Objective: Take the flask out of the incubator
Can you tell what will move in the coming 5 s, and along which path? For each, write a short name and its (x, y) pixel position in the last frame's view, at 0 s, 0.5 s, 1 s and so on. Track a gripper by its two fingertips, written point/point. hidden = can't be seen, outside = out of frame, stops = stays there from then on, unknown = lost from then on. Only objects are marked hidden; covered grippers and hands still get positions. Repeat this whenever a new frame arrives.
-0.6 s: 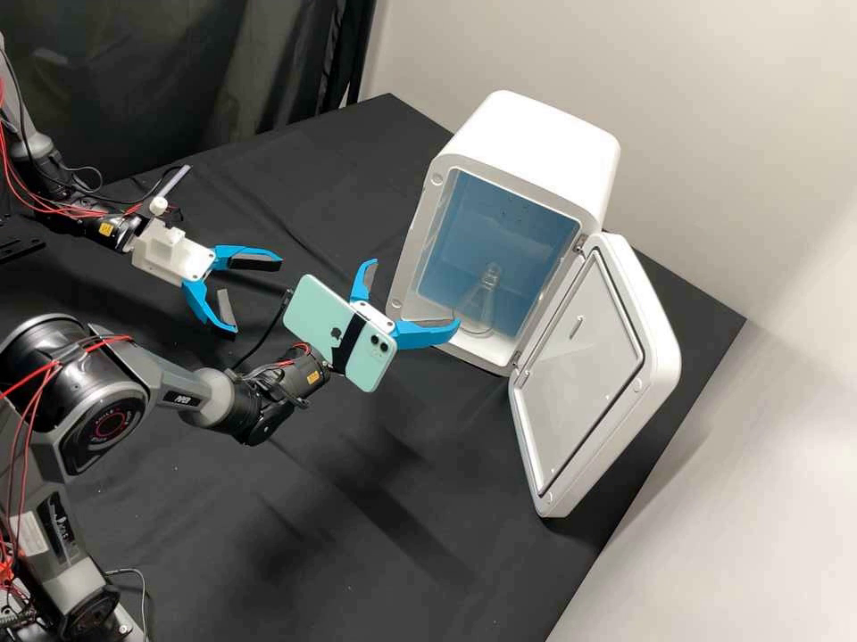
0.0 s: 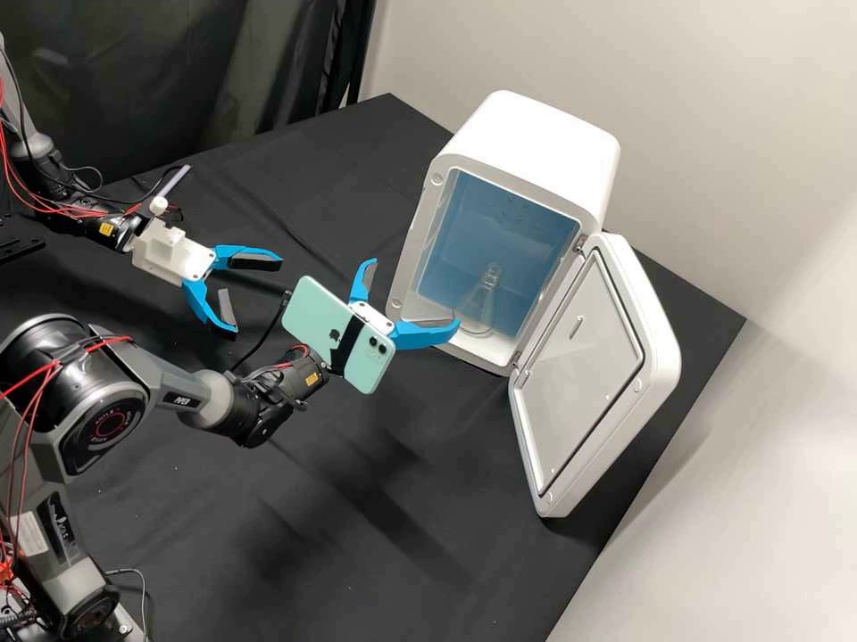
right gripper: (376, 259)/(459, 322) (384, 270)/(465, 332) (392, 280)/(470, 342) (393, 286)/(469, 347) (391, 290)/(467, 350) (394, 290)/(469, 349) (398, 288)/(473, 345) (402, 286)/(477, 340) (405, 282)/(480, 336) stops

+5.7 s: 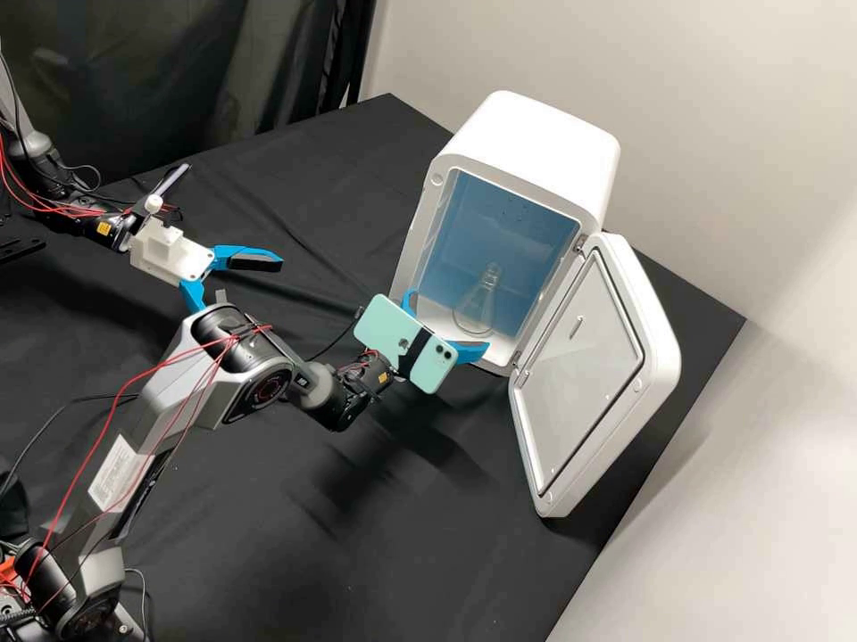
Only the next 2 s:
right gripper: (416, 292)/(489, 345) (428, 286)/(498, 343) (430, 288)/(499, 344) (433, 292)/(503, 353) (435, 296)/(506, 361)

